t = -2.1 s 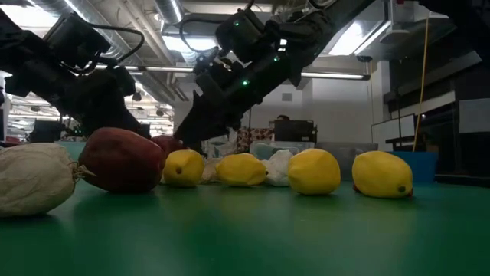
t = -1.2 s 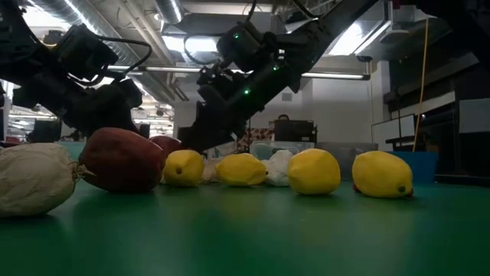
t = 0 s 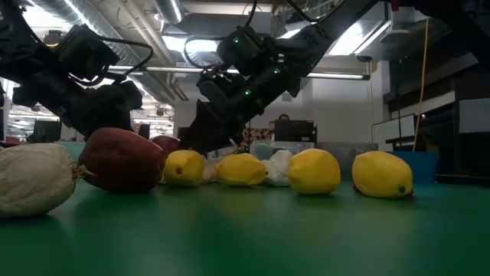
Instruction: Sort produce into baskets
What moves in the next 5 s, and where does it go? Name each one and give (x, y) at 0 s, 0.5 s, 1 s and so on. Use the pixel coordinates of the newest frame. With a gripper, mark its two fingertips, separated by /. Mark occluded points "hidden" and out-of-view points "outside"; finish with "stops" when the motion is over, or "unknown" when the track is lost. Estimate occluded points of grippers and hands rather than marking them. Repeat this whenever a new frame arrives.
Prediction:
red-orange pomegranate: (165, 156) (185, 127) (172, 139) (159, 150) (157, 151) stops
robot's left gripper: (155, 162)/(156, 156) (167, 135)/(168, 127) (177, 103)/(179, 95) (167, 103)/(171, 96) (170, 82)/(166, 74) (184, 45)/(181, 35) (191, 69)/(181, 58) (225, 15)/(220, 1) (217, 43)/(202, 20) (177, 105)/(167, 93) (161, 139)/(150, 129)
robot's right gripper: (178, 156)/(189, 164) (192, 105)/(200, 115) (200, 79)/(207, 92) (228, 53)/(233, 66) (264, 80)/(264, 90) (271, 78)/(268, 91) (282, 92)/(277, 104) (302, 91)/(293, 104) (336, 58)/(327, 76) (341, 49)/(332, 66) (344, 50)/(334, 67)

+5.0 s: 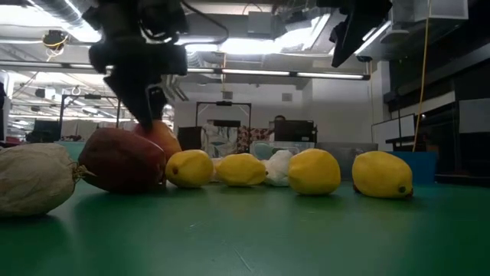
red-orange pomegranate: (154, 151) (155, 151) (151, 130) (134, 102) (113, 114) (103, 130) hidden hidden hidden hidden hidden
robot's left gripper: (161, 139)/(150, 129) (161, 154)/(152, 144) (159, 131)/(158, 121) (124, 91)/(144, 90) (100, 118)/(124, 122) (93, 127)/(120, 135) (120, 121)/(142, 121) (152, 63)/(136, 15) (151, 101)/(124, 78) (145, 150)/(123, 152) (143, 166)/(127, 168)

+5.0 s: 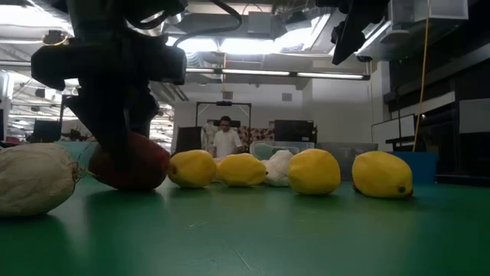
dark red mango: (129, 160) (144, 98) (116, 76) (111, 97) (105, 119) (99, 140) (100, 149) (102, 157) stops
yellow lemon: (382, 175) (382, 175) (382, 175) (382, 175) (382, 175) (382, 175) (382, 175) (382, 175) (382, 175) (389, 176) (387, 148)
robot's left gripper: (143, 166)/(127, 168) (149, 106)/(150, 100) (112, 79)/(130, 79) (88, 111)/(107, 118) (93, 127)/(111, 133) (92, 127)/(115, 133) (102, 132)/(124, 134) (161, 99)/(177, 78) (176, 63)/(185, 29) (175, 65)/(185, 32) (178, 78)/(190, 48)
robot's right gripper: (343, 43)/(335, 64) (344, 43)/(336, 64) (343, 44)/(335, 64) (343, 44)/(334, 64) (343, 44)/(334, 64) (342, 43)/(334, 64) (341, 38)/(327, 62) (378, 107)/(358, 117) (333, 127)/(344, 141) (355, 187)/(376, 186) (366, 201)/(379, 199)

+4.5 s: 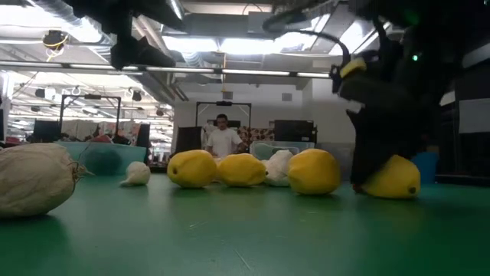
yellow lemon: (389, 176) (387, 148) (385, 120) (381, 110) (377, 104) (378, 128) hidden hidden hidden hidden hidden
robot's left gripper: (175, 65)/(185, 32) (178, 78)/(190, 48) (177, 80)/(190, 49) (172, 86)/(185, 58) stops
robot's right gripper: (355, 187)/(376, 186) (366, 201)/(379, 199) (365, 153)/(376, 151) (374, 103)/(385, 98) (365, 116)/(379, 112) (372, 136)/(386, 133) (370, 160)/(384, 158) (368, 160)/(386, 159) (359, 122)/(378, 124) (326, 58)/(331, 76) (326, 4)/(306, 31)

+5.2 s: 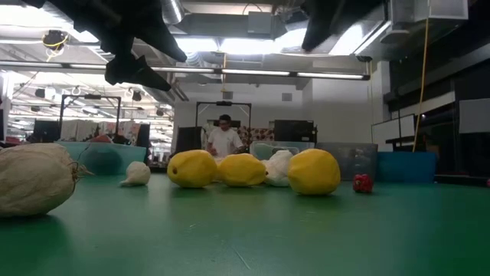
yellow lemon: (314, 172) (317, 172) (331, 172) (330, 146) (329, 119) (345, 102) (363, 110) (375, 131) (382, 143) hidden hidden
robot's right gripper: (328, 39)/(304, 54) (306, 140)/(285, 138) (329, 194)/(303, 183) (323, 199)/(306, 190) (320, 151)/(308, 147) (333, 107)/(334, 105) (355, 116)/(365, 114) (369, 141)/(383, 140) (370, 153)/(388, 149) (344, 138)/(361, 142) (346, 115)/(343, 132)

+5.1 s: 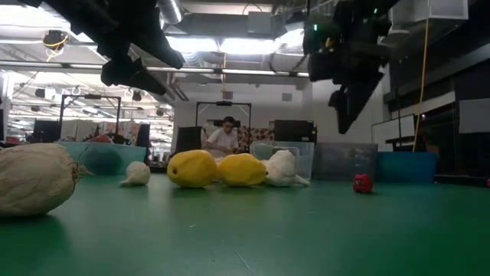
small red pepper: (363, 183) (363, 183) (363, 183) (363, 183) (364, 183) (366, 183) (369, 162) hidden hidden hidden hidden
robot's right gripper: (350, 120)/(342, 133) (357, 135)/(333, 131) (362, 164)/(337, 156) (361, 172)/(337, 163) (363, 196)/(339, 184) (361, 194)/(351, 190) (358, 176)/(353, 174) (427, 108)/(418, 112) outside outside outside

